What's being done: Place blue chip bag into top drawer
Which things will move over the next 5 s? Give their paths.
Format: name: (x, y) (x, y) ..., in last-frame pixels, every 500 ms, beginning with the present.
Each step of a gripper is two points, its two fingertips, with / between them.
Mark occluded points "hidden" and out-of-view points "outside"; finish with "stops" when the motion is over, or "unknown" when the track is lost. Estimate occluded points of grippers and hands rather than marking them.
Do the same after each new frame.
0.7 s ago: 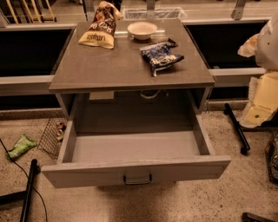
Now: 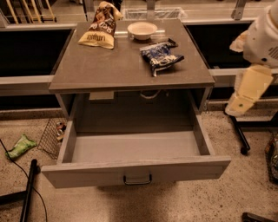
blue chip bag: (160, 57) (160, 57) (160, 57) (160, 57) (160, 57) (160, 57) (160, 57) (159, 56) (162, 54) (167, 48) (169, 45)
robot gripper: (230, 112)/(231, 48) (205, 93)/(215, 44) (181, 73)/(199, 40) (176, 73)/(193, 41) (166, 72)/(180, 44) (159, 70)/(173, 46) (159, 70)/(170, 49) (158, 70)/(168, 51) (162, 64)/(167, 52) (169, 55)/(172, 48) (172, 52)/(175, 46)

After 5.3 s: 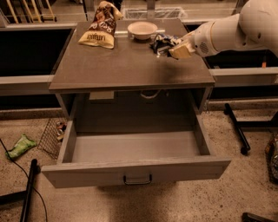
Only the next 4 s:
blue chip bag: (167, 45) (158, 58) (153, 75) (148, 94) (144, 111) (147, 123) (150, 127) (153, 127) (156, 127)
robot gripper: (170, 53)/(173, 46) (164, 67)/(167, 56) (159, 84)/(162, 72) (155, 101)/(158, 89) (150, 118)/(153, 105) (153, 128)/(155, 118) (155, 133)/(157, 121) (158, 135)/(160, 120) (160, 136)/(162, 118)

